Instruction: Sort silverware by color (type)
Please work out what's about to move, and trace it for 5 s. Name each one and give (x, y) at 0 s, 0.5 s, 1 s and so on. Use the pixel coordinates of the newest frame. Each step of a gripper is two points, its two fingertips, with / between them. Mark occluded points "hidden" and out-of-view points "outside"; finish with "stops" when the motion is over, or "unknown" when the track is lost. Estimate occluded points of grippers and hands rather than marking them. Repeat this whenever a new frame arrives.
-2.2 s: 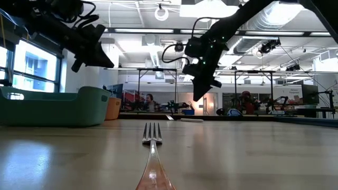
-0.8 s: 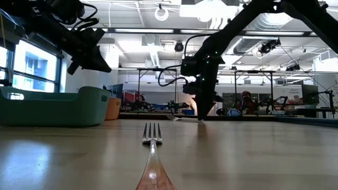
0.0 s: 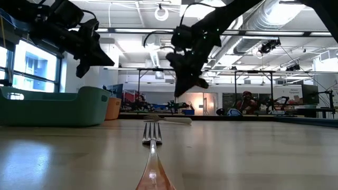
white-handled fork: (168, 120) (168, 120) (168, 120) (165, 120) (164, 120) (166, 120) (165, 111) (152, 74) (136, 33) (129, 16) (125, 4)
robot's left gripper: (114, 65)/(114, 65) (118, 64)/(118, 64) (121, 64)/(121, 64) (122, 62)/(122, 62) (121, 63)/(121, 63) (121, 64)/(121, 64) (120, 66)/(120, 66) (121, 62)/(121, 62) (124, 52)/(125, 50) (130, 33)/(130, 24) (132, 28)/(131, 18)
robot's right gripper: (176, 96)/(176, 97) (172, 105)/(175, 107) (181, 122)/(186, 123) (174, 120)/(182, 123) (161, 109)/(170, 114) (161, 122)/(169, 124) (165, 120)/(166, 120) (143, 72)/(143, 72) (135, 32)/(135, 33) (126, 11)/(126, 11) (123, 0)/(123, 0)

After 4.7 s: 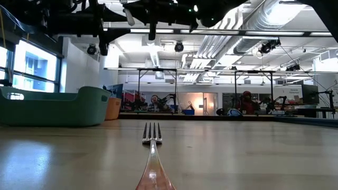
white-handled fork: (126, 9) (125, 3) (125, 2) (124, 1) (124, 1) (125, 1) (126, 1) (126, 1) (126, 1) (132, 3) (132, 5)
robot's left gripper: (131, 30)/(131, 20) (132, 28)/(131, 18) (132, 23)/(130, 12) (131, 21)/(128, 10) (131, 20)/(128, 9) (131, 21)/(128, 10) (130, 19)/(127, 7) (131, 19)/(128, 7) (130, 17)/(127, 5) (128, 18)/(125, 5) (131, 21)/(129, 9)
robot's right gripper: (124, 6)/(124, 7) outside outside outside outside outside outside outside outside outside (130, 3)/(130, 3)

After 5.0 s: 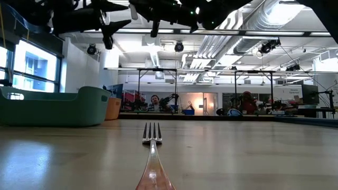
white-handled fork: (132, 5) (134, 11) (130, 14) (127, 18) (98, 20) (53, 21) (30, 16) (20, 27) (31, 61) (40, 73) (52, 83)
robot's left gripper: (131, 21)/(129, 9) (140, 24)/(139, 16) (141, 24)/(141, 23) (133, 26)/(133, 25) (107, 26)/(107, 25) (40, 24)/(40, 21) outside outside outside (24, 82)/(25, 81) (40, 91)/(42, 88)
robot's right gripper: (130, 3)/(130, 3) (130, 7)/(130, 7) (131, 11)/(132, 15) (135, 11)/(135, 17) (145, 25)/(145, 26) (147, 27)/(147, 27) (145, 26)/(145, 26) (144, 26)/(144, 26) (144, 27)/(144, 27) (143, 26)/(143, 26) (139, 22)/(139, 22)

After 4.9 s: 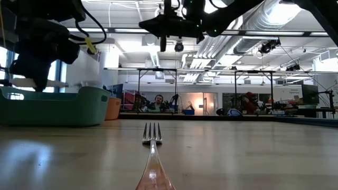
robot's left gripper: (40, 90)/(42, 88) (44, 85)/(45, 83) (98, 45)/(98, 45) outside outside outside outside outside stops
robot's right gripper: (139, 24)/(139, 24) (138, 18)/(138, 18) (137, 38)/(137, 38) (128, 53)/(128, 53) (121, 49)/(121, 49) (124, 54)/(124, 54) (128, 38)/(128, 38) (147, 41)/(147, 41) (156, 36)/(168, 46) (176, 70)/(194, 78) (149, 104)/(171, 113)

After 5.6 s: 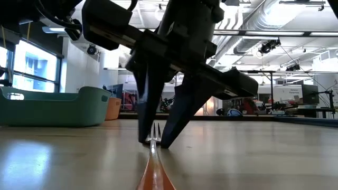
orange-handled fork: (154, 160) (126, 151) (72, 148) (72, 148) (72, 148) (73, 148) (103, 148) (111, 139) (96, 94) (84, 30) (58, 4)
robot's left gripper: outside outside outside outside outside outside (81, 0)/outside outside (77, 6)/(76, 5) (69, 12)/(62, 1) (71, 6)/outside
robot's right gripper: (146, 146)/(165, 151) (106, 83)/(107, 83) (105, 40)/(108, 41) (89, 101)/(111, 109) (99, 126)/(116, 130) (96, 135)/(114, 139) (117, 146)/(124, 147) (111, 135)/(111, 135) (92, 94)/(92, 94) (96, 17)/(96, 17) outside

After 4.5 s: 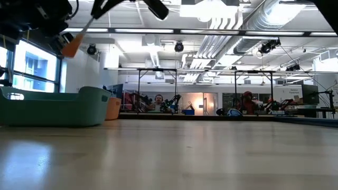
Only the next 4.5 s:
orange-handled fork: (84, 30) (58, 4) (57, 3) (59, 4) (62, 5) (66, 13) (71, 25) hidden hidden hidden
robot's left gripper: (69, 12)/(62, 1) (71, 6)/outside outside outside (77, 3)/outside (76, 3)/(76, 2) (76, 21)/(76, 20) outside outside outside
robot's right gripper: (96, 17)/(96, 17) outside outside outside outside outside outside outside outside outside

